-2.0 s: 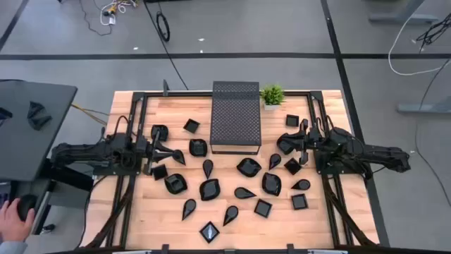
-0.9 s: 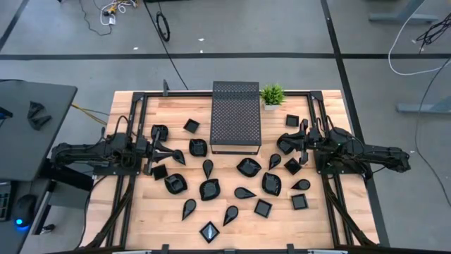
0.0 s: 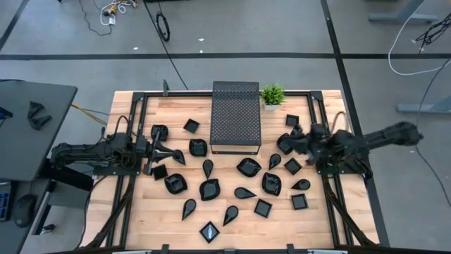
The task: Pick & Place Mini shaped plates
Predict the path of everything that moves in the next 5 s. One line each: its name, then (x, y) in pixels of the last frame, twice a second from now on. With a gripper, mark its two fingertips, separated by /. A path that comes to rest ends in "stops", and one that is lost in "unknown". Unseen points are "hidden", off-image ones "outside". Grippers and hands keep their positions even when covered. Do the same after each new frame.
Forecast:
black leaf-shaped mini plate: (249, 167) (249, 167) (249, 167) (249, 167) (249, 167) (249, 167) (238, 170) (215, 173) (218, 130) (222, 90) (223, 90)
robot's right gripper: (280, 141)/(280, 140) (238, 171)/(238, 169) (240, 179)/(241, 176) (239, 174)/(241, 167) (240, 172)/(241, 168) (242, 174)/(244, 169) (238, 179)/(239, 178) (209, 185)/(209, 185) (215, 113)/(215, 113) (221, 101)/(221, 100) (223, 100)/(223, 99)

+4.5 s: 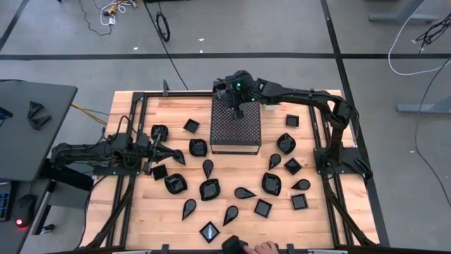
black teardrop-shaped mini plate: (244, 193) (244, 193) (244, 193) (244, 193) (244, 193) (244, 193) (244, 193) (244, 193) (244, 193) (244, 193) (239, 181)
robot's right gripper: (221, 101)/(221, 100) (223, 100)/(223, 99) (220, 103)/(221, 95) (213, 152)/(212, 142) (239, 195)/(240, 185) (240, 196)/(244, 190) (237, 215)/(239, 210) (241, 208)/(241, 201) (242, 203)/(241, 197) (241, 198)/(241, 198) (237, 192)/(237, 191)

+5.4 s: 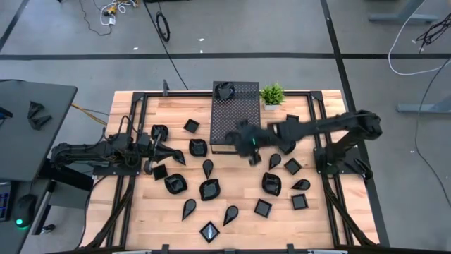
black teardrop-shaped mini plate: (235, 138) (237, 128) (238, 118) (240, 107) (243, 103) (246, 99) (248, 96) stops
robot's right gripper: (234, 142)/(234, 142) (238, 114)/(238, 114) (239, 112)/(239, 110) (239, 113)/(239, 106) (236, 117)/(237, 117) (247, 98)/(248, 98) (239, 102)/(239, 102) (244, 102)/(244, 102) (240, 102)/(240, 102) (242, 106)/(242, 106) (243, 105)/(243, 104)

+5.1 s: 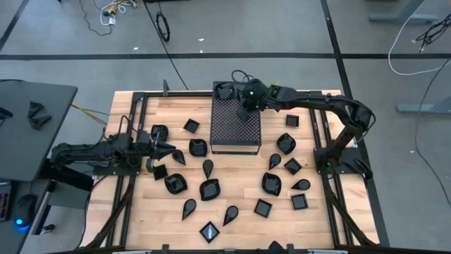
robot's left gripper: (175, 148)/(175, 150) (175, 148)/(175, 150) (175, 148)/(175, 150) (175, 150)/(175, 152) (166, 161)/(165, 161) (165, 165)/(165, 165) (168, 163)/(168, 163) stops
robot's right gripper: (244, 104)/(244, 104) (249, 99)/(250, 99) (246, 98)/(248, 97) (232, 112)/(233, 109) (236, 187)/(236, 186) (282, 179)/(283, 179) (286, 169)/(292, 167) (287, 168)/(290, 166) (287, 172)/(287, 172) (251, 162)/(251, 162) (228, 127)/(228, 127)

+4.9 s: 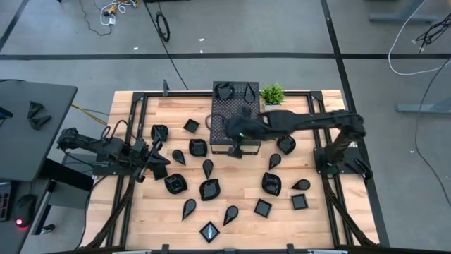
robot's left gripper: (170, 162)/(169, 163) (170, 163)/(170, 164) (170, 164)/(170, 164) (170, 164)/(170, 164) (170, 164)/(170, 164) (168, 166)/(168, 166) (175, 175)/(175, 176) (167, 195)/(165, 199) (170, 187)/(166, 193) (169, 186)/(166, 189) (174, 197)/(173, 197)
robot's right gripper: (226, 131)/(226, 131) (232, 121)/(232, 120) (236, 123)/(236, 122) (235, 124)/(235, 121) (230, 129)/(231, 123) (212, 166)/(213, 161) (217, 184)/(218, 180) (217, 180)/(218, 178) stops

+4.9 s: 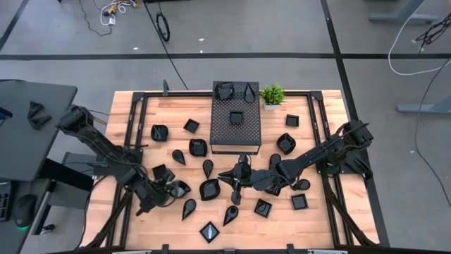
black leaf-shaped mini plate: (178, 189) (198, 149) (217, 108) (225, 91) stops
robot's left gripper: (171, 196)/(171, 196) (189, 171)/(189, 171) (220, 111)/(220, 111) (222, 93)/(223, 93) (227, 94)/(227, 94) (226, 97)/(226, 98) (226, 99)/(226, 99) (226, 98)/(226, 99) (224, 95)/(226, 100) (219, 92)/(221, 98) (234, 98)/(234, 99)
robot's right gripper: (218, 178)/(218, 175) (218, 178)/(219, 176) (221, 183)/(222, 181) stops

